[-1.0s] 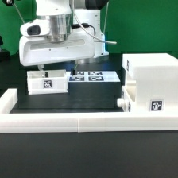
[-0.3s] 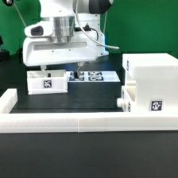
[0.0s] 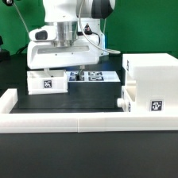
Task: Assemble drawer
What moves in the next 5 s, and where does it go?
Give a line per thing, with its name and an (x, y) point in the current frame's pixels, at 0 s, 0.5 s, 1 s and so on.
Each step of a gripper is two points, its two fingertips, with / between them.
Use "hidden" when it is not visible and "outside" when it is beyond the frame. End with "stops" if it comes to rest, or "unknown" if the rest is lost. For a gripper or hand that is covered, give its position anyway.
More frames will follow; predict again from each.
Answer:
white drawer with knob: (48, 82) (48, 82) (48, 82) (50, 80) (52, 78) (55, 77) (61, 76) (69, 76) (75, 78) (86, 79) (96, 79)
gripper: (53, 83)/(75, 81) (57, 83)/(70, 81) (63, 82)/(64, 82) (63, 82)/(64, 82) (67, 74)/(68, 74) (67, 74)/(68, 74) (67, 72)/(68, 71) (65, 73)/(66, 72) (74, 75)/(75, 74) (76, 76)/(76, 75) (86, 76)/(86, 76)

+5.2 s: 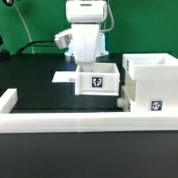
white drawer with knob: (97, 79) (109, 84) (111, 85) (111, 84) (117, 83) (119, 83) (120, 83) (120, 83) (120, 83) (120, 83) (130, 83)
gripper: (87, 76)/(87, 76) (97, 80)/(97, 80) (98, 81)/(98, 81) (98, 80)/(97, 80) (103, 80)/(103, 80) (108, 80)/(108, 80) (109, 79)/(108, 74) (98, 59)/(97, 53) (69, 62)/(68, 56) (77, 84)/(77, 74) (99, 90)/(100, 78)

